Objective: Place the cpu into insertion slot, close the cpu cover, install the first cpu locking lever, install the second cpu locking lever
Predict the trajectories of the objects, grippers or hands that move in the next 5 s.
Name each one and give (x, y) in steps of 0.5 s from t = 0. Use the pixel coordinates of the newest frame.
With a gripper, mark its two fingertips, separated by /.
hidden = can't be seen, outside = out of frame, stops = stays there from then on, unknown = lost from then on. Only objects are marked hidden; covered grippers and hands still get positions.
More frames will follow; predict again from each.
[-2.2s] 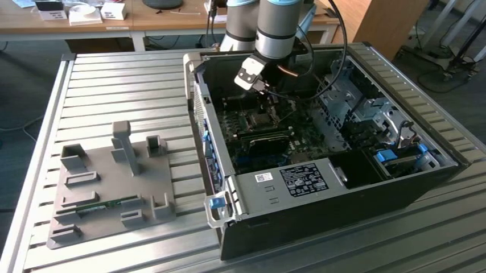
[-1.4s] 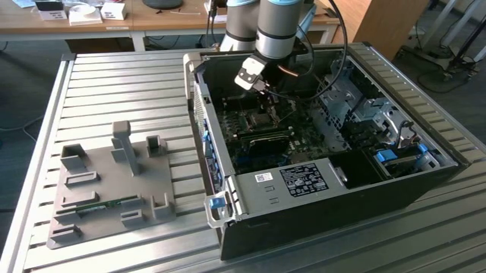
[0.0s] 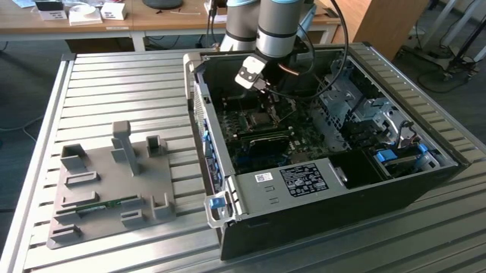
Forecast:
gripper: (265, 111)/(265, 111) (265, 109)/(265, 109) (266, 107)/(265, 107) (266, 105)/(266, 104) (266, 103)/(266, 103) (266, 102)/(266, 102) (267, 101)/(267, 101) (267, 101)/(267, 101) (267, 101)/(267, 101) (269, 101)/(269, 101) (273, 100)/(273, 100)

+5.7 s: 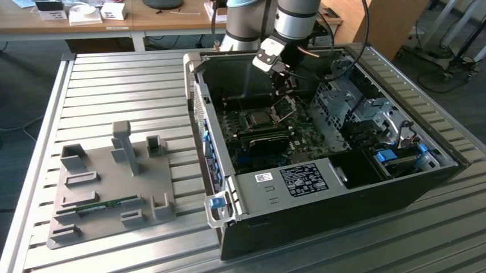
gripper: (278, 99)/(278, 99) (282, 99)/(282, 99) (284, 98)/(284, 98) (285, 98)/(284, 98) (286, 98)/(286, 98) (289, 97)/(289, 97) (293, 97)/(293, 97) (297, 96)/(297, 96) (300, 96)/(300, 96) stops

